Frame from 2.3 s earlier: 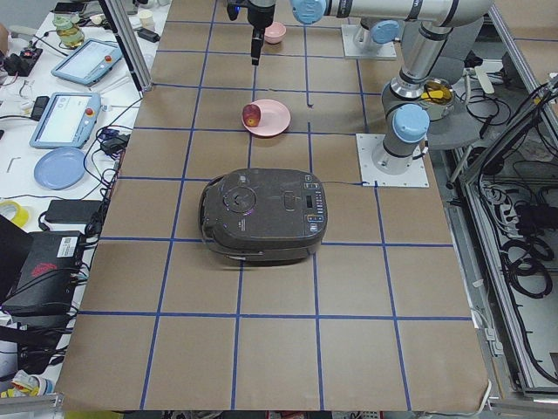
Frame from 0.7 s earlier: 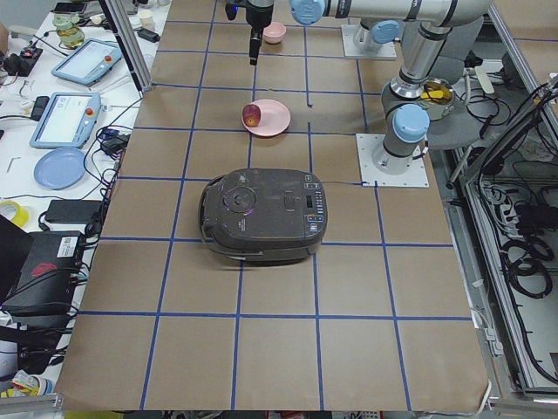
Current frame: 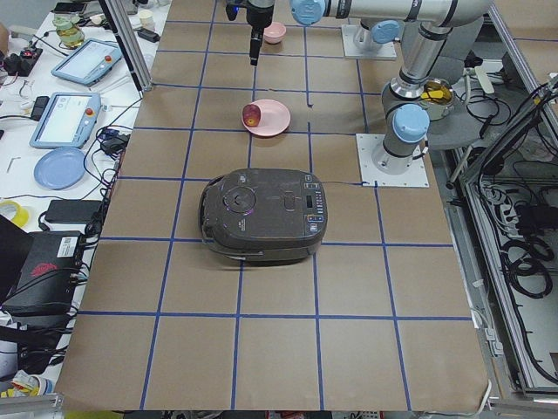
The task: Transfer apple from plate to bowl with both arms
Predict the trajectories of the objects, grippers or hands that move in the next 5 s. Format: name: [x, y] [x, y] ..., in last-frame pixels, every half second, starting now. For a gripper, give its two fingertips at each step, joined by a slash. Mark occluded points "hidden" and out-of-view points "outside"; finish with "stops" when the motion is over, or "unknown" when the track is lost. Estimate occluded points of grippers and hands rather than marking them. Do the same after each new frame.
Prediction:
red apple: [251, 114] [251, 114] [251, 114] [251, 114] [251, 114] [251, 114] [251, 114] [251, 114] [251, 114] [251, 112] [247, 99]
robot's left gripper: [254, 67]/[257, 50] [253, 67]/[256, 50] [253, 68]/[256, 50] [253, 70]/[256, 53] [246, 88]/[248, 71] [244, 110]/[246, 93] [243, 118]/[244, 100] [245, 119]/[245, 101] [247, 122]/[247, 105] [249, 124]/[249, 111] [243, 113]/[244, 101]
robot's right gripper: outside outside outside outside outside outside outside [267, 20]/[269, 10] [273, 32]/[274, 25] [274, 29]/[274, 28] [268, 32]/[268, 31]

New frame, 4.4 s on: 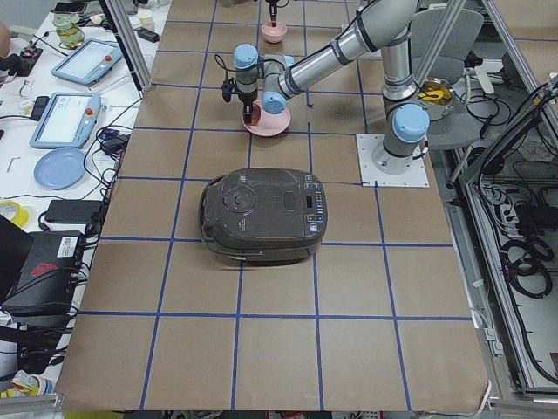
red apple: [251, 114] [248, 101] [245, 89] [245, 82] [244, 76] [251, 65] [259, 54] [266, 46] [269, 53] [272, 60] [272, 60]
small pink bowl: [274, 32] hidden hidden hidden [272, 63] stops
robot's left gripper: [249, 125]/[249, 110] [244, 115]/[244, 103] [240, 96]/[241, 83] [241, 88]/[242, 75] [241, 88]/[242, 75] [241, 74]/[241, 61] [252, 57]/[251, 44] [264, 56]/[263, 44] [268, 60]/[266, 48] [269, 66]/[267, 54] [266, 64]/[265, 47]
robot's right gripper: [274, 30]/[274, 28] [269, 31]/[269, 30] [270, 50]/[270, 49] [273, 57]/[273, 56] [261, 42]/[264, 34] outside outside outside stops

